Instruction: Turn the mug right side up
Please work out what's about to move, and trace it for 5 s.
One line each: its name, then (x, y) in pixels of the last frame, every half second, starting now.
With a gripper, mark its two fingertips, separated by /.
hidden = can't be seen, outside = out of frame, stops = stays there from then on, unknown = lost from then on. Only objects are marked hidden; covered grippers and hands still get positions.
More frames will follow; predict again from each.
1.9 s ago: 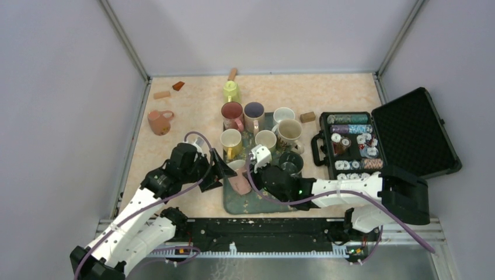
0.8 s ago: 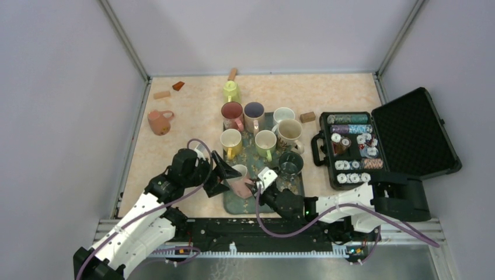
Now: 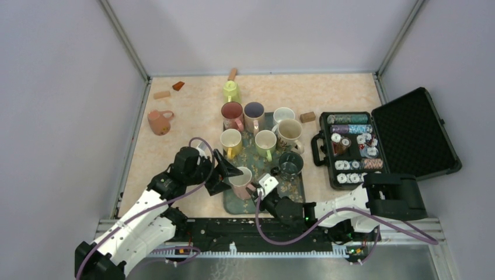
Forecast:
pale pink mug: (241, 183) (241, 182) (242, 180) (244, 171) (244, 164) stops
robot's left gripper: (231, 186)/(242, 172) (231, 188)/(242, 174) (233, 188)/(243, 174) (238, 181)/(248, 167) (240, 171)/(250, 159) (233, 168)/(245, 158) (220, 156)/(235, 147) (200, 132)/(217, 116) (177, 125)/(186, 106) (171, 119)/(175, 101) (167, 127)/(168, 110)
robot's right gripper: (247, 187)/(251, 183) (247, 192)/(256, 184) (241, 193)/(253, 182) (243, 182)/(256, 172) (240, 178)/(253, 168) (241, 180)/(257, 168) (242, 181)/(260, 168) (235, 176)/(253, 160) (242, 179)/(258, 162) (248, 174)/(263, 157) (253, 177)/(267, 160)

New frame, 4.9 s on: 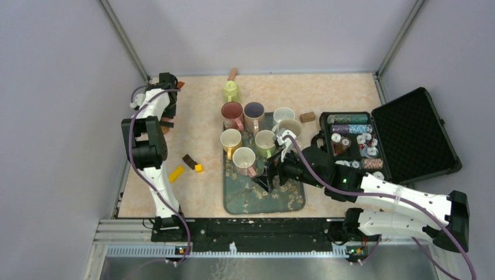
terracotta mug with flower print: (159, 122) (159, 123) (159, 126) (159, 127) (159, 127) (160, 126) (163, 121) (167, 115) (178, 101) (191, 91) (206, 90)
robot's left gripper: (167, 127)/(169, 109) (167, 130)/(168, 120) (166, 133)/(167, 126) (166, 132)/(167, 127) (167, 131)/(167, 128) (168, 131)/(169, 128) (174, 130)/(175, 128) (176, 119)/(177, 116) (185, 104)/(186, 102) (200, 98)/(200, 95) (215, 100)/(214, 98)
robot's right gripper: (252, 176)/(267, 159) (252, 177)/(266, 160) (252, 180)/(266, 164) (252, 180)/(266, 164) (253, 180)/(267, 164) (249, 177)/(265, 161) (244, 172)/(259, 158) (238, 151)/(253, 144) (229, 130)/(243, 127) (221, 118)/(231, 118) (218, 112)/(223, 115)

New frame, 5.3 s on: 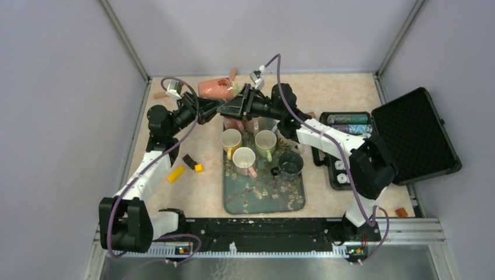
terracotta mug with flower print: (216, 90) (214, 91) (213, 91) (214, 94) (217, 95) (219, 95) (220, 95) (220, 96) (226, 96) (240, 102) (257, 126)
robot's left gripper: (224, 102)/(223, 100) (223, 103)/(223, 101) (224, 106)/(223, 104) (224, 110)/(224, 106) (222, 113)/(222, 109) (222, 112)/(222, 111) (224, 112)/(224, 111) (225, 112)/(225, 111) (225, 118)/(228, 111) (218, 119)/(227, 115) (215, 122)/(226, 118)
robot's right gripper: (217, 109)/(220, 112) (218, 110)/(219, 111) (219, 113)/(220, 114) (220, 114)/(221, 115) (223, 115)/(224, 116) (224, 118)/(225, 118) (224, 114)/(226, 115) (226, 114)/(227, 114) (230, 115)/(231, 115) (245, 118)/(247, 118) (266, 147)/(267, 146)

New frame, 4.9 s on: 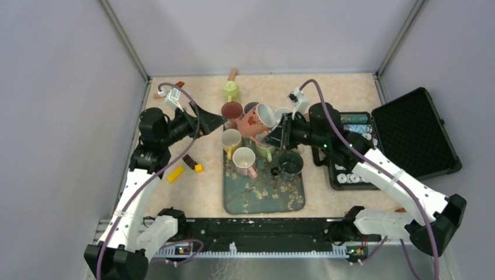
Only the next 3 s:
terracotta mug with flower print: (256, 121) (264, 153) (271, 184) (264, 190) stops
robot's left gripper: (215, 122)/(226, 118) (214, 127)/(226, 123) (212, 130)/(225, 127) (212, 130)/(225, 127) (211, 131)/(225, 129) (210, 132)/(224, 130) (209, 128)/(224, 127)
robot's right gripper: (263, 139)/(264, 139) (276, 191)/(277, 190) (280, 199)/(282, 198) (274, 203)/(276, 202) (271, 203)/(276, 199) (263, 205)/(282, 190) (260, 167)/(281, 156)

